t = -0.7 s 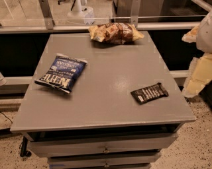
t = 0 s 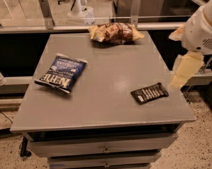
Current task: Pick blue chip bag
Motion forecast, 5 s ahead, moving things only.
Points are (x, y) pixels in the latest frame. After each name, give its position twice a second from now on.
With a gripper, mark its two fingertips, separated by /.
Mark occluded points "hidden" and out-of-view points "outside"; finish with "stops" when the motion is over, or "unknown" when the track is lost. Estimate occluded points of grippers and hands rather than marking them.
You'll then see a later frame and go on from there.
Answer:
blue chip bag: (62, 73) (62, 73) (62, 73) (62, 73) (62, 73) (61, 72) (58, 71) (59, 72) stops
robot gripper with yellow fingers: (170, 89)/(169, 37) (141, 83)/(143, 37) (118, 84)/(122, 41) (97, 88)/(104, 46) (77, 92)/(85, 51) (67, 94)/(76, 59) (61, 90)/(68, 68) (64, 82)/(65, 73) (66, 71)/(66, 67) (67, 60)/(68, 57) (67, 58)/(67, 55)

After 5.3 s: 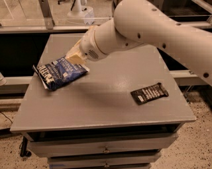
blue chip bag: (60, 72) (60, 72) (60, 72) (60, 71) (58, 71) (53, 70) (50, 70) (51, 69) (55, 63) (63, 50) (68, 40)
robot gripper with yellow fingers: (66, 58)/(67, 55) (61, 71)/(70, 44) (63, 75)/(75, 38) (65, 77)/(77, 41) (68, 79)/(78, 50) (69, 72)/(73, 60) (70, 69)/(71, 66) (69, 66)/(70, 63) (70, 54)/(71, 51) (69, 35)/(70, 33) (66, 18)/(67, 16)

